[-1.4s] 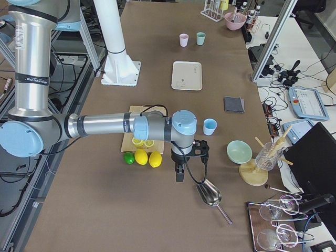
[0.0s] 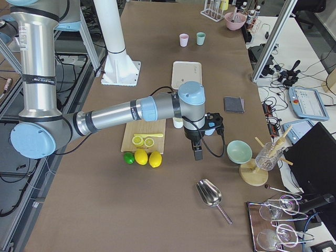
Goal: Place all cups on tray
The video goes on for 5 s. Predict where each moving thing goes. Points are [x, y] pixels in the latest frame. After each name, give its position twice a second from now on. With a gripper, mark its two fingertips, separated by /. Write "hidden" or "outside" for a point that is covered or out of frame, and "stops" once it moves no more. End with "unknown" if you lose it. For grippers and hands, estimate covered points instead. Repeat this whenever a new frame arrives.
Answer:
green cup: [201, 38] [201, 38] [201, 38] [201, 38] [201, 38] [201, 38] [202, 41] [202, 44] [194, 61] [194, 62] [194, 64]
robot's left gripper: outside outside [210, 10]/[207, 13] [205, 24]/[203, 28] [203, 28]/[202, 31] [201, 33]/[200, 36] [202, 36]/[202, 36] [202, 43]/[202, 43] [195, 57]/[195, 57] [196, 56]/[196, 58] [208, 40]/[206, 45]
robot's right gripper: [196, 140]/[199, 157] [197, 136]/[200, 154] [203, 132]/[204, 149] [204, 129]/[204, 145] [203, 129]/[203, 145] [203, 129]/[203, 145] [203, 129]/[203, 145] [202, 130]/[202, 147] [202, 131]/[201, 147] [203, 129]/[203, 145] [211, 125]/[212, 140]

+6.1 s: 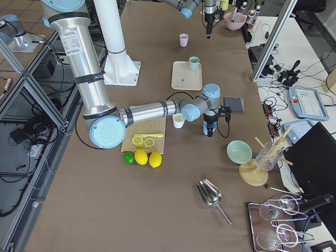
blue cup: [209, 127] [213, 114] [216, 100] [206, 85] [199, 79] [197, 80] [197, 80] [197, 80] [197, 80] [197, 80] hidden
robot's left gripper: [210, 33]/[208, 38] [210, 33]/[208, 39] [210, 34]/[208, 39] [210, 34]/[208, 39] [210, 34]/[208, 39] [209, 33]/[207, 39] [201, 30]/[199, 35] [193, 28]/[191, 33] [187, 32]/[184, 37] [185, 37]/[184, 39] [187, 40]/[187, 40]
robot's right gripper: [210, 126]/[210, 136] [210, 124]/[210, 125] [214, 103]/[214, 104] [201, 84]/[201, 85] [196, 80]/[196, 81] [202, 76]/[199, 83] [210, 79]/[208, 89] [215, 89]/[215, 100] [214, 98]/[216, 110] [211, 104]/[212, 117] [201, 114]/[202, 127]

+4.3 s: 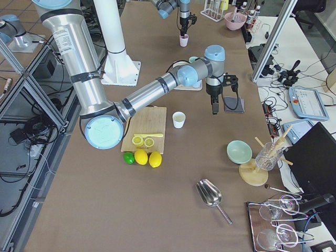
pink cup: [184, 40] [184, 43] [184, 48] [180, 56] [179, 60] [180, 61] [180, 61] [180, 61] [180, 61] [180, 61] hidden
cream cup: [178, 120] [178, 120] [178, 120] [178, 120] [178, 120] [178, 120] [179, 116] [182, 108] [184, 101] [183, 89] [180, 77]
robot's left gripper: [185, 35]/[183, 39] [186, 39]/[185, 39] [184, 46]/[184, 46] [180, 56]/[180, 56] [182, 54]/[182, 56] [193, 41]/[191, 46] [199, 33]/[197, 38] [199, 33]/[197, 38] [200, 31]/[198, 36] [206, 20]/[203, 25] [210, 13]/[207, 19]
robot's right gripper: [213, 101]/[215, 114] [205, 109]/[207, 122] [197, 121]/[197, 134] [194, 123]/[194, 137] [191, 117]/[191, 130] [186, 114]/[185, 127] [177, 115]/[176, 127] [177, 121]/[176, 128] [181, 113]/[181, 113] [182, 91]/[182, 91] [179, 78]/[179, 79]

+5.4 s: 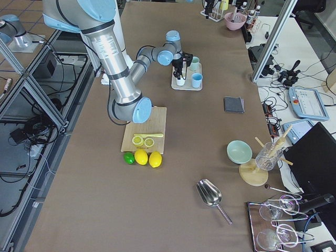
robot's left gripper: [211, 12]/[207, 18] [210, 9]/[208, 14] outside/[206, 0] outside outside outside stops
robot's right gripper: [180, 75]/[179, 79] [188, 70]/[184, 79] [205, 84]/[204, 95] [216, 110]/[219, 123] [209, 148]/[213, 166] [197, 163]/[199, 182] [195, 167]/[197, 186] [194, 169]/[196, 187] [191, 167]/[192, 186] [189, 164]/[189, 183] [185, 166]/[184, 185]

